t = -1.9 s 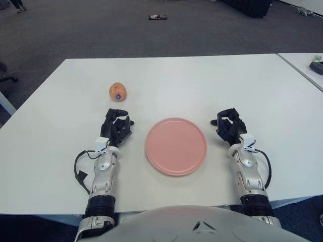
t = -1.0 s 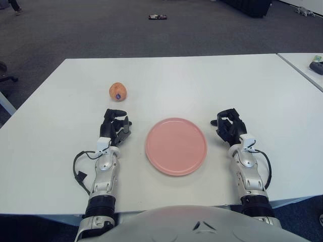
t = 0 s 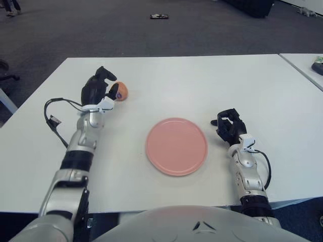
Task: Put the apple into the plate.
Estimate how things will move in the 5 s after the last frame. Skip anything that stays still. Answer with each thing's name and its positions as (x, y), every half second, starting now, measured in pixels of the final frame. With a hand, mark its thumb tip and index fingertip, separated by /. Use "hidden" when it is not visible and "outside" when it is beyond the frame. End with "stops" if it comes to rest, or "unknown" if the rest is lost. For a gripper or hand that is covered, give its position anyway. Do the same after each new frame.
left robot hand: (117, 84)/(116, 79) (121, 85)/(116, 67) (125, 88)/(118, 58) (125, 97)/(123, 68) (126, 103)/(125, 75) (127, 105)/(124, 77) (128, 107)/(122, 79) (128, 107)/(122, 81) (129, 104)/(123, 82) (129, 101)/(124, 82) (125, 101)/(124, 85)

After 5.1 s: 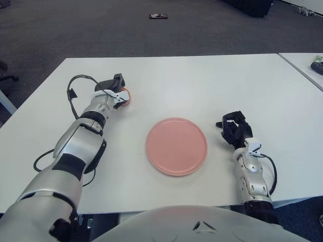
red apple: (122, 96) (122, 97) (123, 97) (124, 97) (126, 97) (129, 97) stops
left robot hand: (124, 101)/(124, 85) (121, 102)/(125, 85) (121, 102)/(126, 86) (122, 102)/(127, 86) (124, 101)/(130, 86) (126, 99)/(132, 86) (129, 94)/(136, 85) (134, 88)/(139, 81) (136, 89)/(142, 80) (139, 89)/(144, 80) (141, 92)/(145, 78)

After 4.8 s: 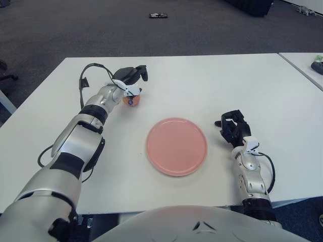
left robot hand: (141, 89)/(146, 80) (141, 96)/(144, 76) (142, 103)/(144, 75) (144, 109)/(147, 82) (144, 109)/(145, 82) (143, 109)/(143, 83) (142, 108)/(140, 81) (137, 105)/(132, 77) stops

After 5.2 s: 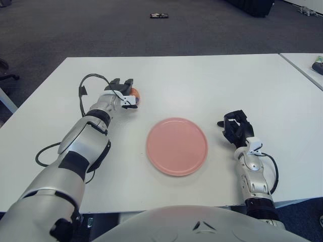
left robot hand: (137, 107)/(132, 80) (143, 106)/(139, 79) (146, 105)/(142, 78) (147, 104)/(144, 77) (148, 104)/(145, 77) (148, 105)/(145, 79) (148, 106)/(145, 81) (148, 106)/(145, 82) (144, 107)/(142, 84) (139, 107)/(140, 88) (136, 107)/(138, 91)

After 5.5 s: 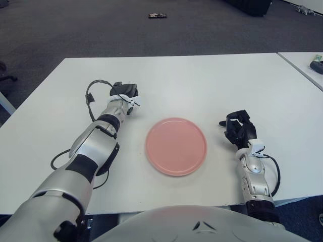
red apple: (125, 101) (125, 101) (125, 101) (126, 99) (130, 95) (139, 89) (147, 82) (156, 82) (163, 94) (177, 116) (184, 154)
left robot hand: (133, 106)/(137, 95) (133, 106)/(136, 94) (133, 105)/(136, 93) (135, 104)/(137, 93) (138, 101)/(141, 91) (144, 93)/(148, 83) (150, 86)/(154, 74) (157, 85)/(162, 74) (162, 97)/(168, 86) (171, 118)/(181, 110) (170, 125)/(180, 123)

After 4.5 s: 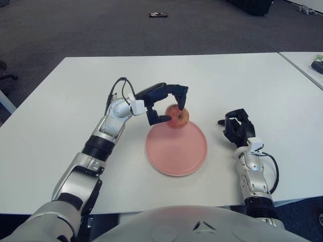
red apple: (177, 116) (184, 154) (184, 158) (182, 141) (187, 123) (188, 132) (191, 140) (188, 138) (186, 138) (186, 139) (189, 140)
left robot hand: (171, 118)/(181, 110) (170, 125)/(180, 123) (167, 136)/(178, 140) (168, 138)/(178, 144) (171, 134)/(182, 138) (174, 124)/(183, 123) (169, 106)/(174, 100) (160, 101)/(162, 93) (152, 99)/(151, 90) (147, 107)/(146, 98) (145, 113)/(144, 105)

